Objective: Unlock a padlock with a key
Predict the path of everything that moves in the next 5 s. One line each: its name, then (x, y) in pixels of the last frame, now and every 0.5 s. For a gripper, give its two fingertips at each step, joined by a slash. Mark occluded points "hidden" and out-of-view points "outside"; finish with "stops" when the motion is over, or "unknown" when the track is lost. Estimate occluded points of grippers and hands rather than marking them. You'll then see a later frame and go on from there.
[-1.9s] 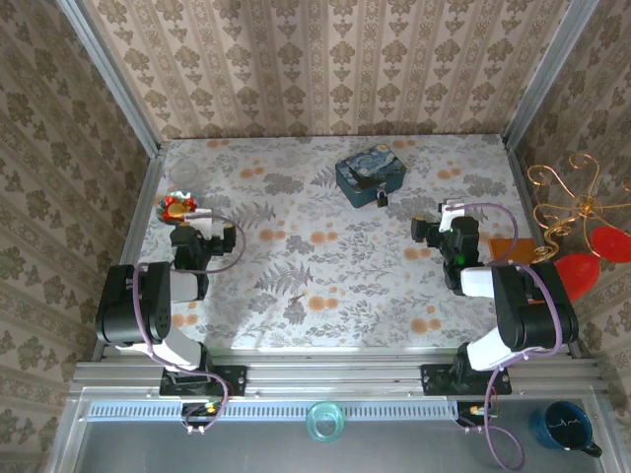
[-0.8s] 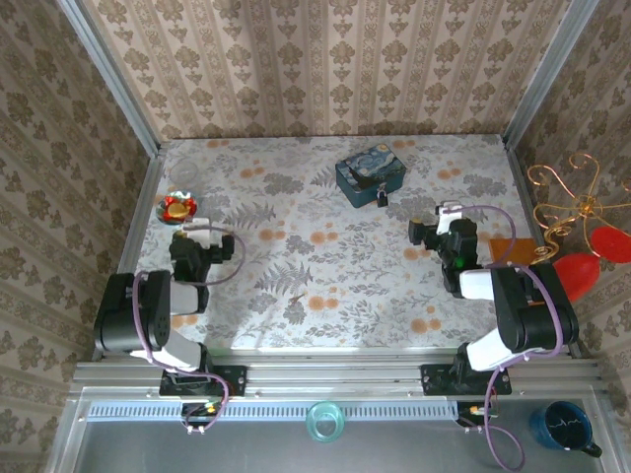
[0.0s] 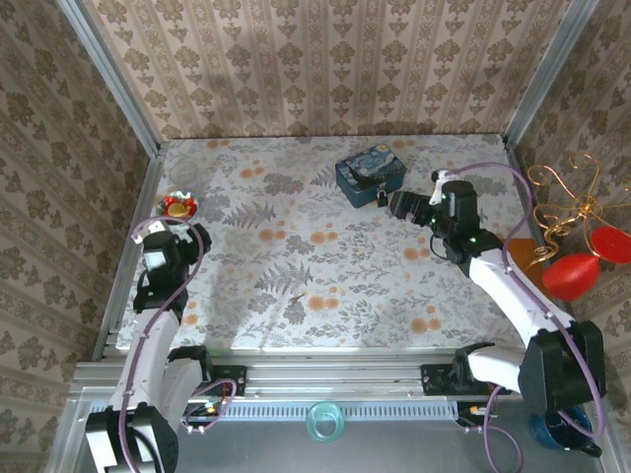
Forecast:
robot's left gripper: (163, 247)/(193, 226) (185, 265)/(212, 246) (188, 265)/(216, 250) (189, 264)/(218, 249) (189, 265)/(218, 250) (188, 265)/(218, 250) (227, 261)/(259, 258) (299, 246)/(323, 271) (318, 240)/(332, 259) (323, 236)/(332, 246) (324, 236)/(325, 238)
robot's right gripper: (396, 195)/(429, 199) (314, 253)/(348, 245) (276, 300)/(300, 288) (282, 304)/(298, 296) (285, 303)/(296, 297) (300, 297)/(301, 296) (329, 251)/(330, 251) (335, 236)/(336, 237) (323, 236)/(324, 237) (319, 239)/(319, 239) (317, 240)/(317, 240)

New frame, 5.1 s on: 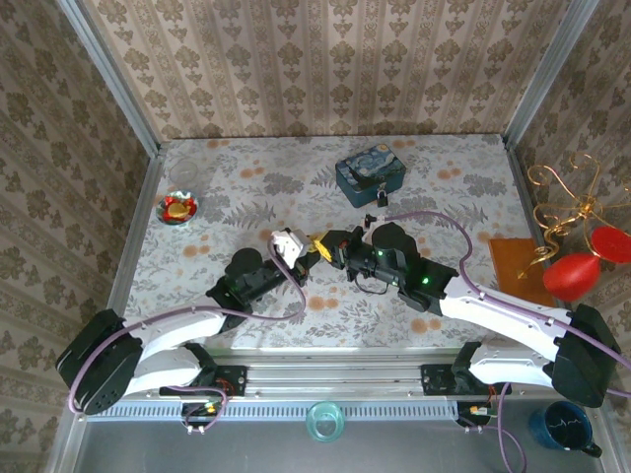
small brass key: hidden hidden hidden (326, 270) (327, 274) (329, 279) (330, 283) (331, 287) stops
robot's left gripper: (323, 237)/(324, 238) (303, 230)/(303, 230) (299, 226)/(300, 227) (326, 262)/(326, 263) (334, 280)/(334, 280) (334, 282)/(334, 282) (332, 287)/(332, 287) (332, 291)/(332, 291) stops
robot's right gripper: (316, 239)/(317, 240) (320, 232)/(324, 243) (341, 229)/(355, 225) (337, 271)/(344, 256) (331, 275)/(335, 262) (332, 269)/(339, 255) (337, 273)/(343, 262) (334, 284)/(338, 275) (334, 287)/(337, 279) stops

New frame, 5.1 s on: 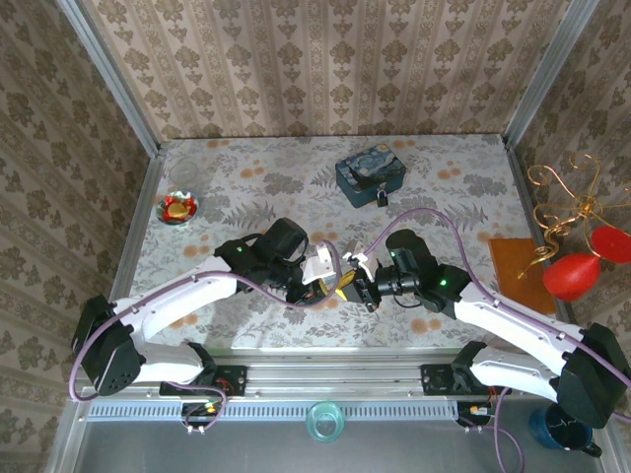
small brass key: (332, 288) (340, 275) hidden hidden hidden (436, 242) (421, 242) (407, 241) (387, 245) (369, 251) (360, 264)
blue patterned tin box: (370, 175) (370, 175) (370, 175) (370, 175) (370, 174) (368, 174) (343, 183) (317, 191) (303, 214) (298, 237) (303, 238)
robot's left gripper: (330, 294)/(330, 295) (320, 256)/(327, 269) (340, 218)/(355, 223) (375, 208)/(392, 208) (381, 200)/(399, 198) (381, 195)/(395, 192) (373, 191)/(377, 190) (334, 209)/(338, 207) (298, 248)/(301, 247) (312, 268)/(316, 268) (321, 266)/(324, 265)
robot's right gripper: (336, 287)/(336, 286) (347, 269)/(347, 268) (408, 216)/(409, 216) (442, 225)/(443, 225) (446, 236)/(447, 236) (444, 239)/(445, 239) (440, 240)/(441, 240) (417, 241)/(418, 241) (384, 252)/(384, 252) (375, 251)/(375, 252) (371, 270)/(372, 270)

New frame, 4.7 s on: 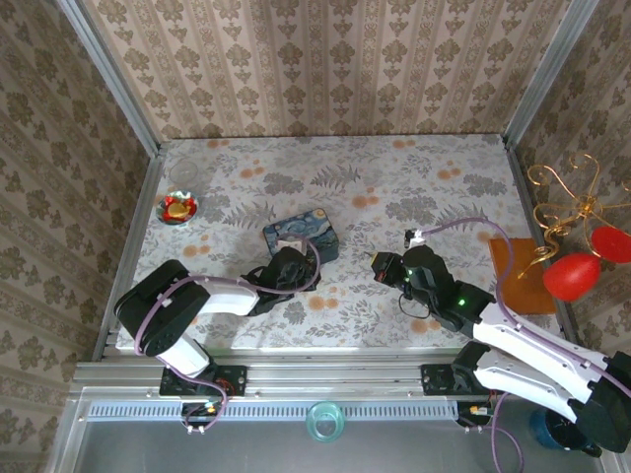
small brass key: (369, 254) (356, 269) (343, 274) (336, 267) (333, 263) stops
robot's left gripper: (316, 267)/(320, 267) (323, 263)/(326, 261) (325, 255)/(327, 252) (324, 249)/(325, 246) stops
robot's right gripper: (374, 256)/(375, 257) (365, 275)/(366, 276) (348, 273)/(348, 273) (340, 263)/(341, 263) (337, 260)/(337, 260) stops

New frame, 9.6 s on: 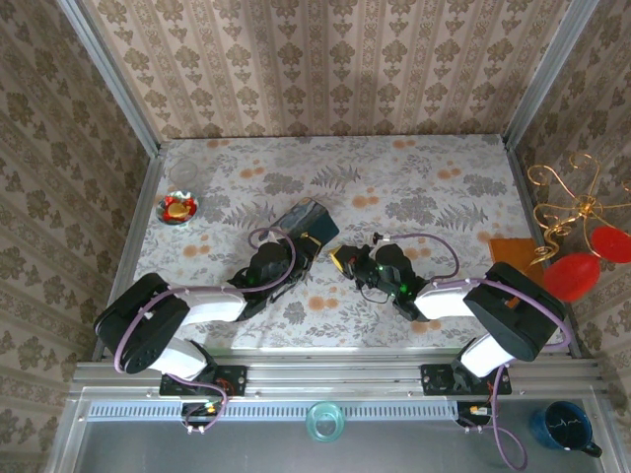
blue patterned tin box: (304, 230) (309, 228) (315, 227) (319, 226) (319, 224) (319, 224) (322, 225) (326, 237) (321, 240) (318, 242) (316, 243)
robot's left gripper: (320, 243)/(321, 240) (319, 241)/(320, 238) (326, 238)/(327, 235) (329, 240)/(330, 237) (329, 237)/(330, 234) (329, 237)/(330, 234) (331, 238)/(332, 235) (334, 247)/(335, 244) (327, 251)/(328, 249) stops
robot's right gripper: (330, 252)/(330, 253) (325, 257)/(325, 257) (335, 251)/(335, 251) (338, 250)/(338, 251) (337, 247)/(337, 248) (336, 248)/(336, 248) (332, 250)/(332, 250) (339, 245)/(344, 252) (334, 273)/(342, 265) (329, 281)/(334, 270) (322, 277)/(328, 264)

